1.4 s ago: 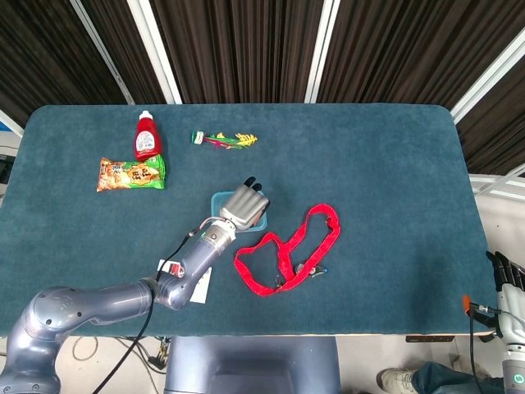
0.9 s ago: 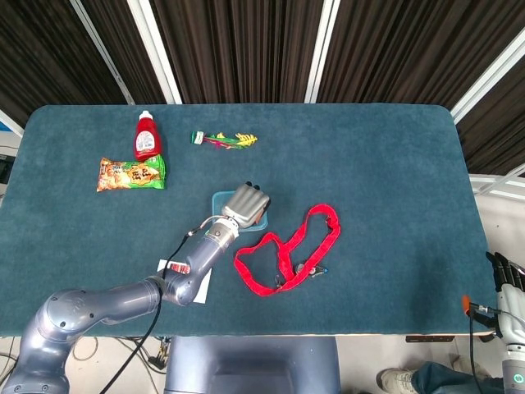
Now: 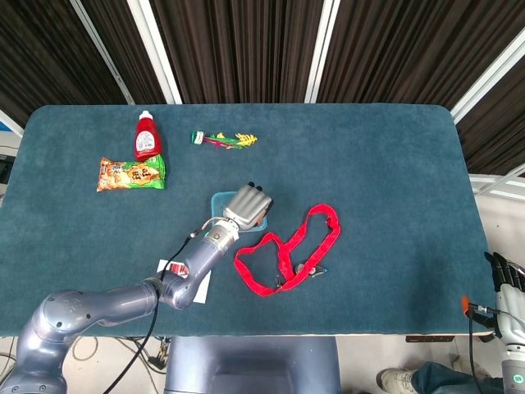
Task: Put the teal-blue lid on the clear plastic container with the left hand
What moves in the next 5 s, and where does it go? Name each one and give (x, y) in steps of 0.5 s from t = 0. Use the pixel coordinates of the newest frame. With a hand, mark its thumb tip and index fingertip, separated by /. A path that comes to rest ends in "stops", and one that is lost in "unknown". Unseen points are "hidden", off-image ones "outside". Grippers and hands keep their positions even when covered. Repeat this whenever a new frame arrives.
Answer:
left robot hand: (262, 218)/(270, 204) (262, 223)/(270, 212) (263, 229)/(270, 219) (264, 231)/(269, 221) (261, 230)/(267, 222) (259, 231)/(265, 222) (257, 231)/(264, 222) (257, 230)/(264, 222) (252, 222)/(259, 211) (243, 210)/(253, 195) (145, 232)/(152, 193)
right robot hand: (463, 296)/(485, 253) (463, 296)/(484, 253) (464, 296)/(484, 253) (464, 296)/(485, 253) (465, 295)/(486, 253) (465, 295)/(486, 252) (465, 295)/(486, 252) (465, 295)/(486, 252) (465, 295)/(486, 252) (465, 295)/(486, 251) (459, 291)/(477, 246)

